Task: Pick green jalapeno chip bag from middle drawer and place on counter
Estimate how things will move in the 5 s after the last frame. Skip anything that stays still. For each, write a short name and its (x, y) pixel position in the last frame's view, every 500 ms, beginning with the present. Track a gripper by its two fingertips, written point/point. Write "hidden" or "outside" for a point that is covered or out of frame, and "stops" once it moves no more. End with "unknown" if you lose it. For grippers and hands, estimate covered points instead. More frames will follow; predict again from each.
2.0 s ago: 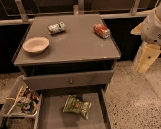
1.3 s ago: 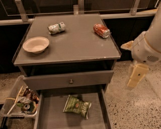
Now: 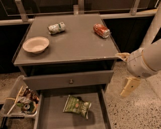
robot gripper: (115, 55)/(122, 96) (113, 63)/(115, 102) (110, 72)/(109, 107) (107, 78)/(105, 111) (107, 78)/(104, 112) (104, 83)/(101, 115) (102, 85)/(99, 116) (99, 87)/(96, 118) (94, 92)/(91, 120) (93, 95)/(89, 122) (92, 96)/(87, 122)

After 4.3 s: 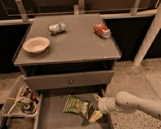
robot gripper: (93, 94)/(90, 121) (92, 95)/(88, 122) (91, 96)/(87, 122) (89, 96)/(83, 121) (86, 97)/(80, 121) (82, 98)/(77, 119) (79, 102)/(77, 114) (79, 102)/(77, 113) (79, 103)/(77, 113) (79, 102)/(77, 112) (81, 101)/(79, 111)

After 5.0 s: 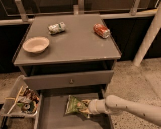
green jalapeno chip bag: (79, 106) (82, 104) (87, 98) (92, 91) (95, 83) (99, 76) (102, 70) (102, 62) (101, 60) (99, 57) (93, 50)
robot gripper: (81, 101)/(79, 111) (84, 99)/(82, 109) (89, 93)/(88, 104) (95, 85)/(93, 97) (98, 77)/(97, 88) (102, 68)/(101, 80) (103, 59)/(104, 69) (104, 50)/(105, 60) (104, 47)/(105, 58) (101, 45)/(102, 55) (95, 39)/(97, 48)

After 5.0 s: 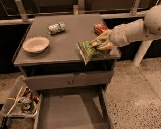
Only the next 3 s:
green jalapeno chip bag: (93, 50) (93, 46) (91, 43) (86, 40) (81, 39) stops
robot gripper: (95, 39)/(97, 48) (95, 37)/(95, 45) (93, 35)/(92, 43) (88, 33)/(87, 40) (84, 32)/(82, 39) (84, 31)/(82, 40) (84, 29)/(81, 43)

